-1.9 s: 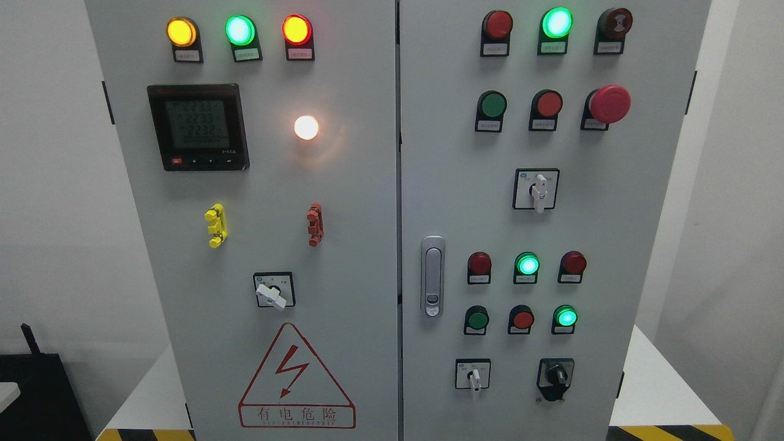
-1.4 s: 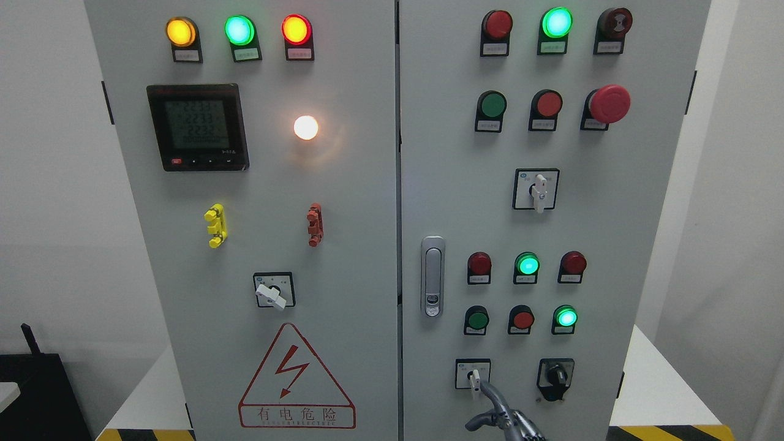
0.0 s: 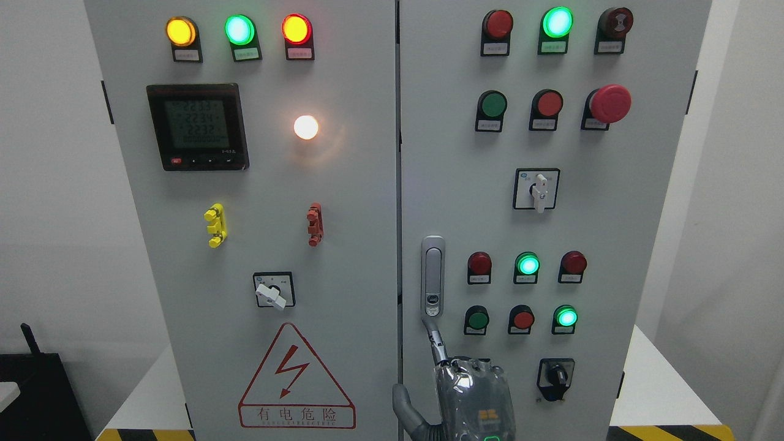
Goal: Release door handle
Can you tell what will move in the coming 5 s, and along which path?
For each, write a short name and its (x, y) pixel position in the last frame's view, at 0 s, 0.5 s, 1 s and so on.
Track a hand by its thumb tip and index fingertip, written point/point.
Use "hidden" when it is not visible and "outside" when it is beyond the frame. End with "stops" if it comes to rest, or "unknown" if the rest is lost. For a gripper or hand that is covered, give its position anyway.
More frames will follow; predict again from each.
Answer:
five-fingered robot hand: (398, 387)/(425, 317) (405, 377)/(433, 310) (409, 374)/(435, 308) (410, 374)/(436, 307) (409, 376)/(436, 309) (408, 378)/(434, 310) stops

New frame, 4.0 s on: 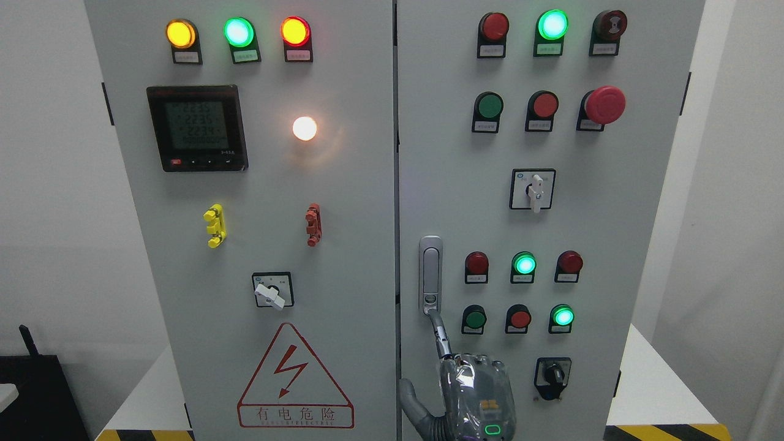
five-fingered robot hand: (403, 381)/(431, 311) (404, 381)/(431, 311) (404, 380)/(431, 311) (404, 377)/(432, 309) (404, 373)/(432, 306) (406, 371)/(435, 313) (412, 370)/(440, 333) (419, 369)/(446, 352) (419, 353)/(450, 352) (414, 336)/(451, 349) (410, 323)/(448, 336)

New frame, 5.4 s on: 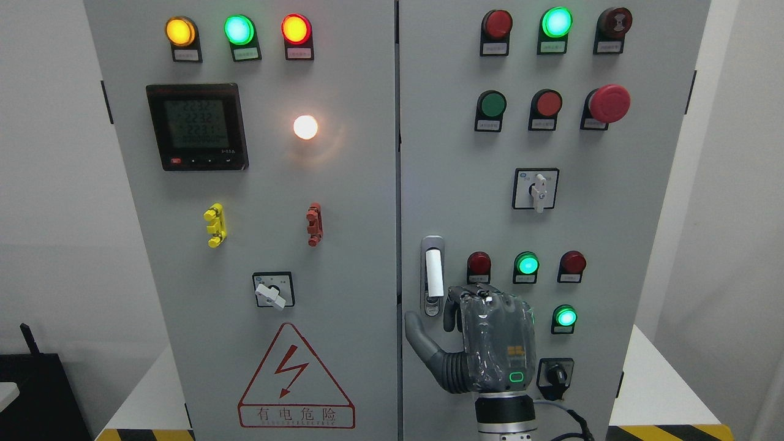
five-fingered robot hand: (410, 315)/(448, 327) (412, 304)/(449, 317) (417, 297)/(452, 312) (422, 294)/(457, 311) (427, 292)/(462, 310) (433, 290)/(467, 309) (439, 290)/(472, 308) (444, 290)/(475, 309) (446, 290)/(478, 309) stops

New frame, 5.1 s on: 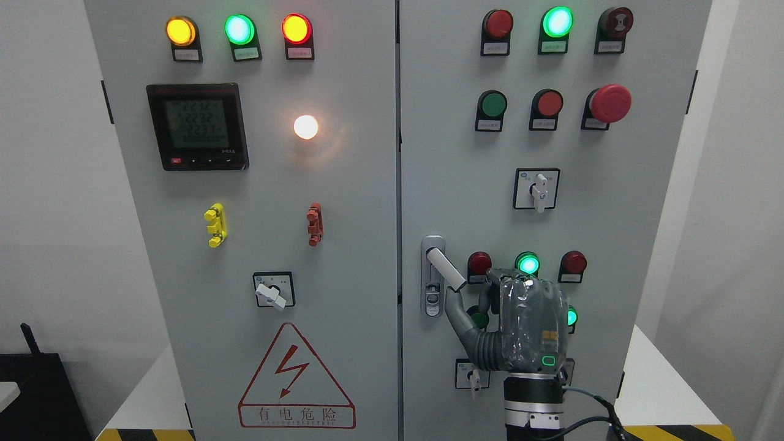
five-fingered robot hand: (452, 289)/(483, 307) (456, 285)/(486, 305) (459, 281)/(488, 303) (460, 277)/(489, 300) (462, 274)/(490, 299) (461, 273)/(490, 298) (478, 300)/(503, 302) (496, 328)/(516, 305) (513, 351)/(531, 306) (526, 352)/(556, 290) (534, 353)/(571, 281)

